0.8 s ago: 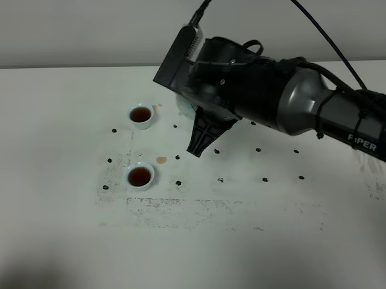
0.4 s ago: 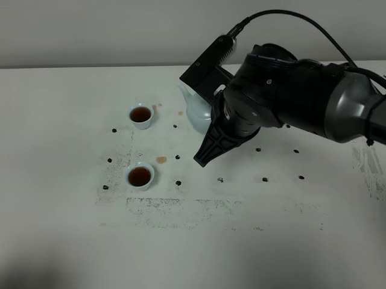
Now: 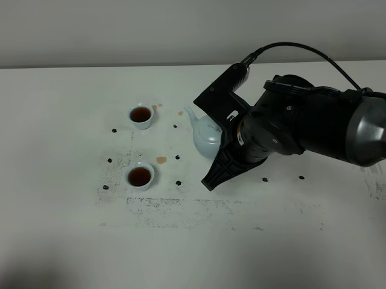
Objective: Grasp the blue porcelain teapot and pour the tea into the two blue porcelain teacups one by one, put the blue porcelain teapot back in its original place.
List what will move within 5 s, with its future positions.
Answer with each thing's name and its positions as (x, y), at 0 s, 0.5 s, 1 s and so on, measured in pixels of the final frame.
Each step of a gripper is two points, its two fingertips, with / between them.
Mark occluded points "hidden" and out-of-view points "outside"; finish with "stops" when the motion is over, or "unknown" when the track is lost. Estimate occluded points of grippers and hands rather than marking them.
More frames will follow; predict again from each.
pale blue porcelain teapot: (212, 137) (209, 146) (208, 157) (214, 163) (217, 168) stops
black robot gripper: (227, 154)/(232, 149) (224, 163)/(229, 159) (223, 175)/(227, 170) (228, 181)/(233, 177) (231, 186)/(236, 181) (233, 188)/(237, 183) (231, 188)/(236, 183) (226, 190)/(240, 180) (227, 192)/(243, 179) (237, 191)/(254, 178) outside

